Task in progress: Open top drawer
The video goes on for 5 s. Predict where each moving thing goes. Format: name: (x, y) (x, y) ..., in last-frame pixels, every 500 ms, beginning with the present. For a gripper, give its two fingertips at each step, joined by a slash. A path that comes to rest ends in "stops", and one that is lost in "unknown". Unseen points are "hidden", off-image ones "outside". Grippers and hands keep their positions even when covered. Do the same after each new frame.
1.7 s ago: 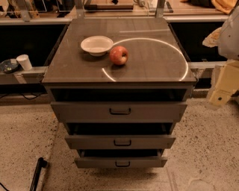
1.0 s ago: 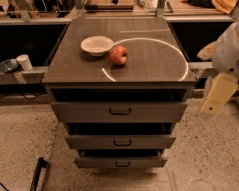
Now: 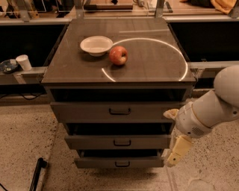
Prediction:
robot gripper with yellow fingers: (164, 114)/(168, 165) (163, 110)/(167, 163) (163, 107)/(166, 160) (159, 104)/(165, 158) (156, 104)/(163, 154) (154, 102)/(161, 148) (153, 98)/(159, 141) (154, 98)/(158, 134) (153, 99)/(156, 131) stops

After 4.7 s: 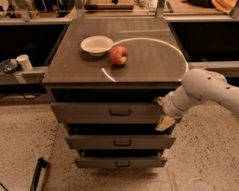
grey top drawer with black handle: (119, 104) (119, 105) (119, 106) (119, 108) (119, 112) (119, 115) (119, 114) (119, 115) (119, 115) (119, 116) (119, 118)
robot gripper with yellow fingers: (154, 100)/(157, 130) (154, 101)/(157, 132) (153, 102)/(158, 135) (153, 106)/(158, 134) (153, 113)/(156, 127) (155, 116)/(158, 131) (155, 106)/(159, 135) (156, 103)/(164, 143) (155, 108)/(164, 146) (154, 118)/(161, 147) (153, 126)/(157, 142)

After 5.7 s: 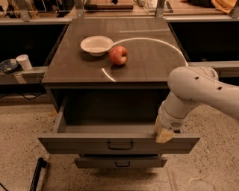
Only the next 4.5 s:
grey top drawer with black handle: (119, 122) (119, 122) (119, 122) (119, 122) (119, 122) (119, 122) (119, 122) (119, 125) (119, 129) (119, 132)
robot gripper with yellow fingers: (154, 132)/(157, 142) (152, 129)/(156, 140) (149, 123)/(155, 138) (154, 123)/(156, 126) (156, 123)/(158, 127) (157, 124)/(159, 129) (157, 123)/(159, 132) (157, 112)/(162, 137) (158, 106)/(167, 143) (159, 103)/(170, 146)

